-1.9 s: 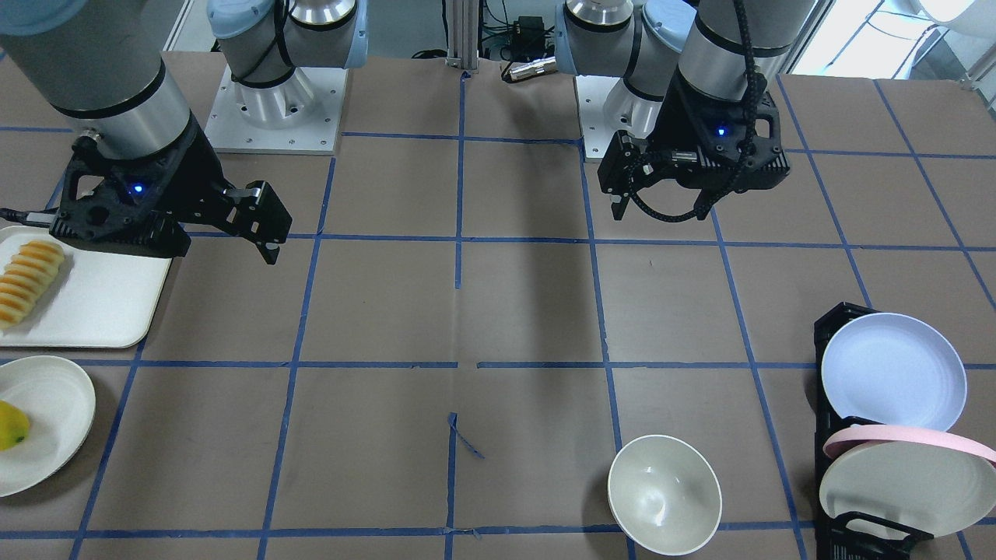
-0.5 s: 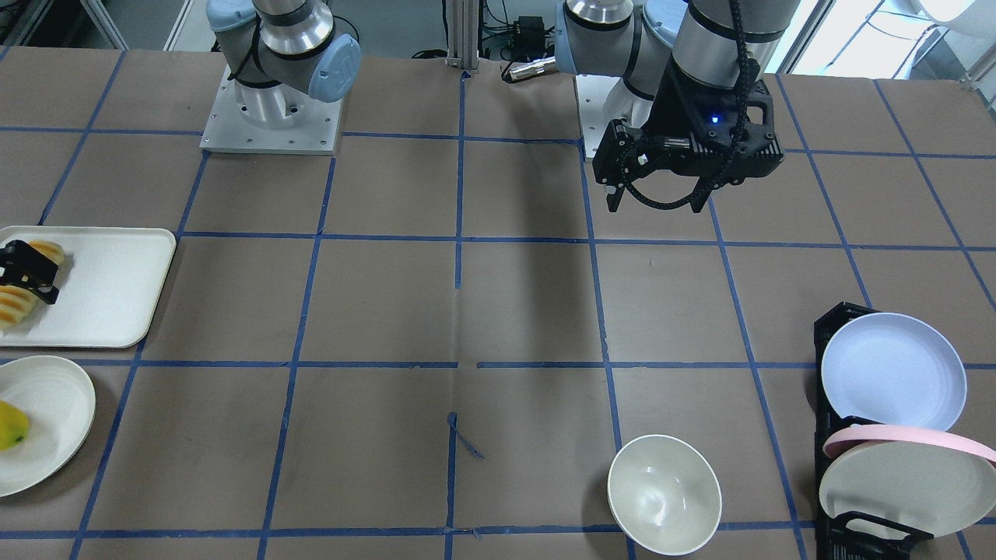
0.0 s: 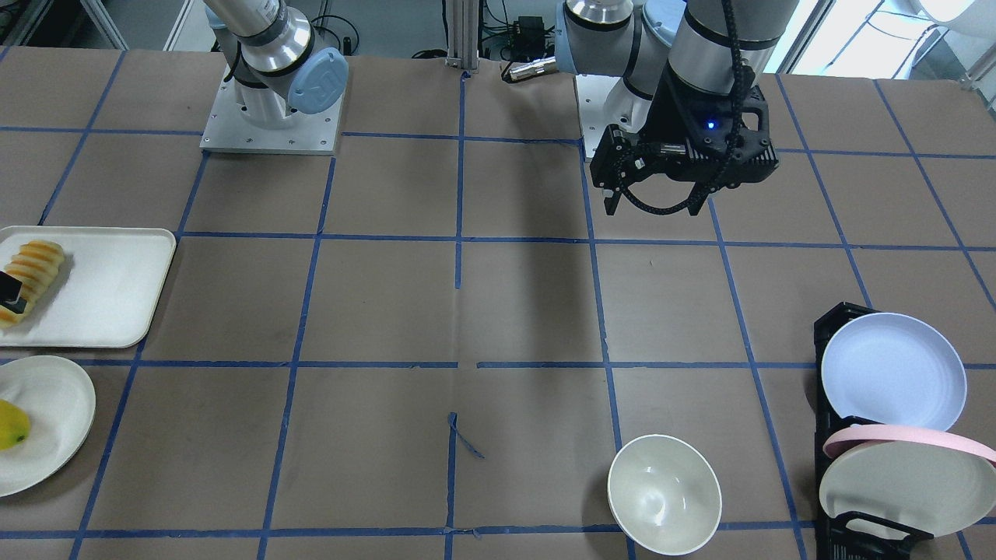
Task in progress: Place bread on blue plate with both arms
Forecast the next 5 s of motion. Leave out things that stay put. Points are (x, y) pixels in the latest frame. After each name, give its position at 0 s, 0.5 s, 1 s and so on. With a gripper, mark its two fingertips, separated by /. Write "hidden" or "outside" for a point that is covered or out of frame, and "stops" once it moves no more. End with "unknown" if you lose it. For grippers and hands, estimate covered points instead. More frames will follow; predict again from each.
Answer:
ridged yellow bread loaf: (25, 283) (25, 283) (25, 283) (21, 284) (17, 285) (13, 287) (27, 294) (41, 298) (56, 295) (71, 293) (90, 288)
robot's left gripper: (686, 211)/(611, 210) (686, 210)/(612, 209) (688, 208)/(613, 208) (687, 208)/(613, 207) (688, 208)/(613, 207) (688, 208)/(613, 207) (693, 210)/(618, 210) (779, 223)/(709, 231) (935, 248)/(891, 278) (958, 284)/(924, 314) (951, 308)/(921, 337)
robot's right gripper: (21, 307)/outside (31, 289)/outside (41, 288)/outside (35, 290)/outside (16, 292)/(7, 291) (12, 294)/(3, 293) (19, 298)/(12, 298) (46, 307)/(39, 307) (68, 302)/(61, 302) (74, 300)/(67, 300) (91, 295)/(84, 295)

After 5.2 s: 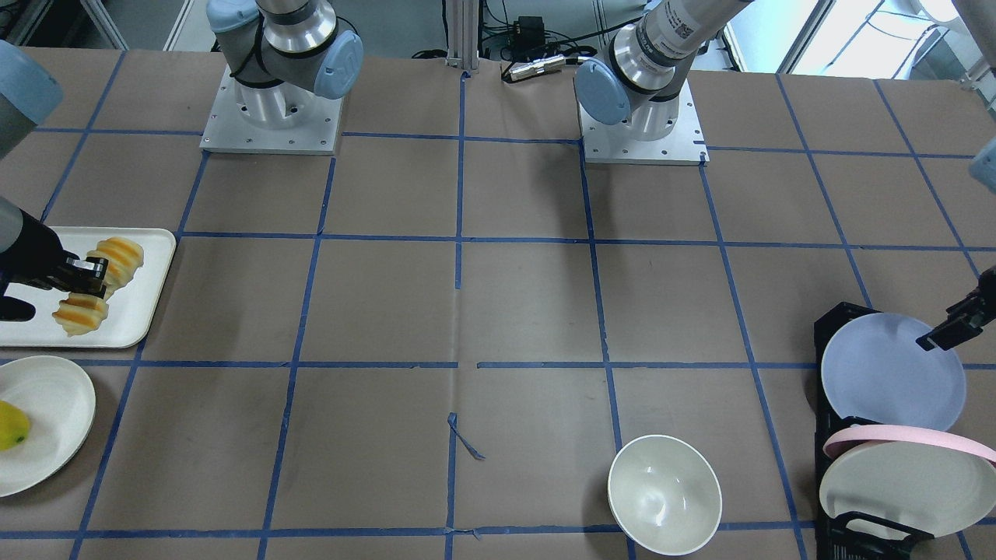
ridged yellow bread loaf: (98, 286) (107, 284) (116, 281) (124, 279) (130, 277) (137, 275) (138, 275) (139, 275) (158, 281) (213, 298) (272, 315)
blue plate: (893, 373) (893, 370) (893, 366) (861, 343) (801, 302) (738, 266) (647, 289) (556, 311) (489, 333) (471, 354) (456, 372)
robot's left gripper: (951, 317)/(923, 345) (940, 334)/(924, 351) (933, 340)/(932, 340) (929, 309)/(929, 309) (887, 256)/(887, 256) (792, 241)/(792, 241) (694, 261)/(694, 261) (616, 287)/(616, 287) (527, 301)/(527, 301) (502, 321)/(502, 321) (496, 320)/(480, 328)
robot's right gripper: (102, 293)/(94, 293) (114, 289)/(107, 289) (120, 287)/(112, 286) (124, 288)/(116, 287) (127, 285)/(119, 285) (142, 284)/(134, 283) (148, 284)/(140, 283) (148, 284)/(140, 283) (150, 285)/(142, 284) (215, 303)/(207, 303) (277, 322)/(269, 322)

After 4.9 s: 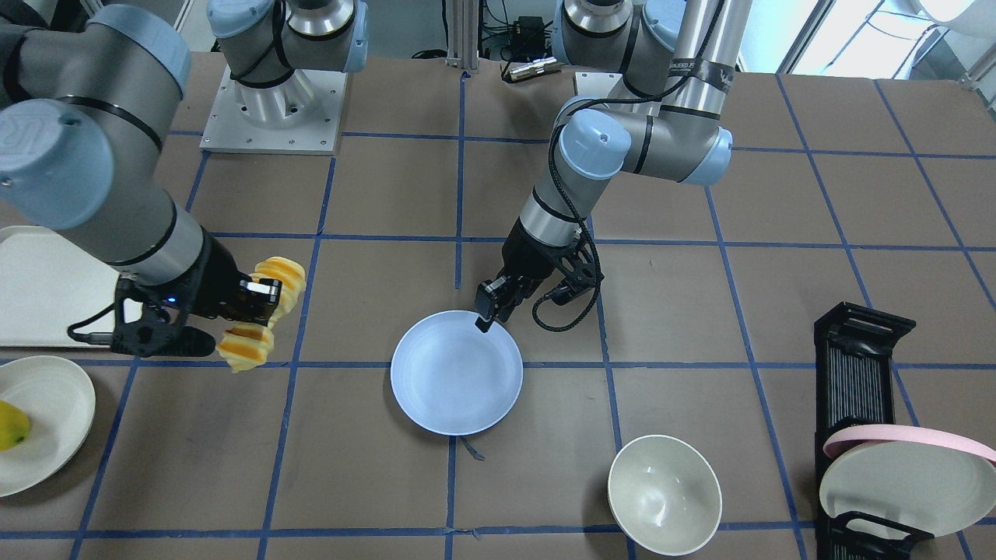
ridged yellow bread loaf: (261, 313) (347, 330) (426, 346) (434, 353) (437, 362) (422, 375) stops
robot's left gripper: (497, 320)/(484, 327) (528, 290)/(477, 308) (630, 211)/(556, 210) (656, 195)/(580, 189) (661, 193)/(584, 186) (662, 193)/(585, 187) (665, 196)/(587, 191) stops
robot's right gripper: (264, 321)/(256, 321) (370, 340)/(363, 340) (427, 352)/(420, 353) (454, 356)/(447, 356) (474, 367)/(424, 368) (473, 365)/(415, 366) (397, 356)/(328, 359) (300, 273)/(216, 278) (290, 249)/(210, 250) (284, 252)/(202, 251) (284, 253)/(201, 253)

